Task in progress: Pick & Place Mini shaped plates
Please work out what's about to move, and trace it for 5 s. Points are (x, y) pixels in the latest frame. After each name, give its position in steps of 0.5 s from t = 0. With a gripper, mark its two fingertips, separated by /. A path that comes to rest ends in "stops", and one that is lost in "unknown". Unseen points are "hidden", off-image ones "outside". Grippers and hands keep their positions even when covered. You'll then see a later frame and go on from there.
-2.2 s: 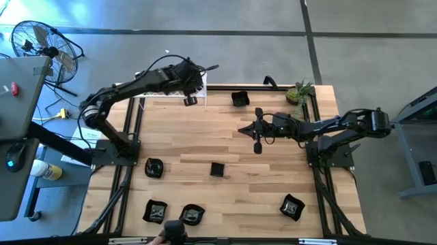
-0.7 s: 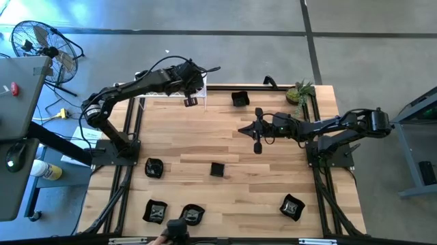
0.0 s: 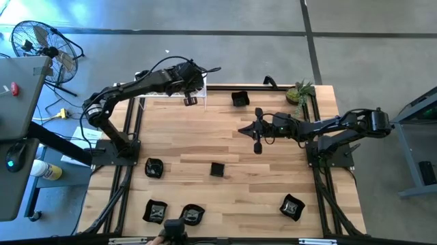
robot's left gripper: (193, 84)/(193, 84) (192, 81)/(192, 81) (192, 80)/(193, 83) (192, 82)/(193, 84) (193, 95)/(193, 95) (198, 122)/(198, 122) (196, 130)/(196, 130) (196, 135)/(196, 135) stops
robot's right gripper: (238, 131)/(238, 131) (238, 131)/(238, 131) (238, 131)/(238, 131) (238, 131)/(238, 131) (239, 130)/(239, 130) (240, 133)/(240, 132) (243, 134)/(243, 131) (245, 125)/(247, 122) (250, 103)/(255, 101) (246, 101)/(250, 100) (245, 102)/(246, 102)

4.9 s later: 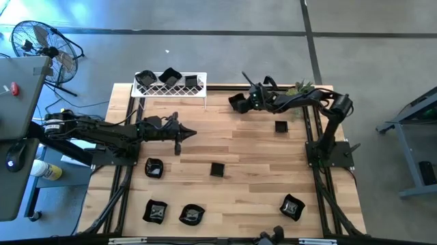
black flared mini plate: (238, 101) (230, 106) (212, 125) (193, 129) (190, 131) (190, 131) (190, 131) (190, 131) (190, 131) (190, 130) (184, 108)
robot's left gripper: (197, 133)/(197, 133) (196, 139)/(196, 139) (197, 142)/(197, 142) (196, 143)/(196, 143) (196, 143)/(196, 143) (191, 139)/(191, 139) (188, 140)/(188, 141) (187, 137)/(186, 141) (188, 138)/(186, 142) (188, 138)/(188, 139) (181, 120)/(181, 120)
robot's right gripper: (246, 102)/(246, 102) (238, 105)/(238, 105) (220, 124)/(221, 124) (200, 127)/(200, 127) (197, 127)/(199, 125) (216, 118)/(217, 118) (237, 117)/(237, 116) (244, 115)/(244, 115) stops

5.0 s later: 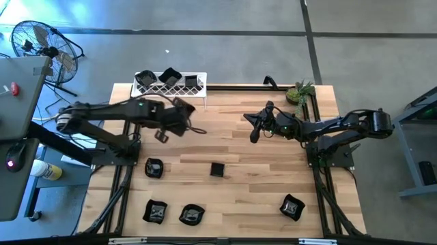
black flared mini plate: (184, 108) (166, 80) (167, 79) (168, 78) stops
robot's left gripper: (181, 120)/(181, 120) (168, 89)/(168, 89) (165, 80)/(165, 80) (166, 81)/(166, 81) (165, 80)/(165, 80) (168, 75)/(166, 79) (169, 81)/(169, 83) (179, 115)/(179, 115) (178, 149)/(178, 149) (172, 179)/(172, 180) (163, 202)/(162, 206)

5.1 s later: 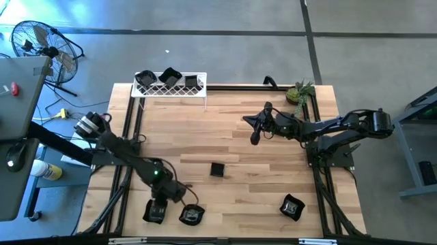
black flared mini plate: (155, 212) (156, 210) (156, 210) (157, 210) (163, 204) (182, 177) (190, 147) (185, 135) (180, 132) (176, 134) (173, 135)
robot's left gripper: (162, 204)/(161, 208) (160, 204)/(159, 209) (162, 197)/(161, 202) (162, 198)/(161, 202) (161, 199)/(161, 199) (187, 167)/(187, 167) (187, 140)/(187, 140) (181, 128)/(181, 128) (173, 125)/(173, 125) (165, 125)/(166, 127) (172, 131)/(173, 133)

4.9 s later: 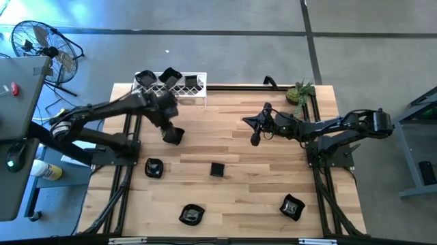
black flared mini plate: (173, 135) (173, 135) (173, 135) (174, 135) (174, 135) (175, 135) (173, 121) (167, 94) (167, 83) (169, 78) (170, 76)
robot's left gripper: (170, 127)/(172, 129) (179, 142)/(180, 145) (179, 141)/(181, 146) (177, 142)/(179, 146) (179, 143)/(179, 145) (181, 142)/(181, 142) (178, 128)/(178, 128) (168, 98)/(168, 98) (167, 79)/(167, 79) stops

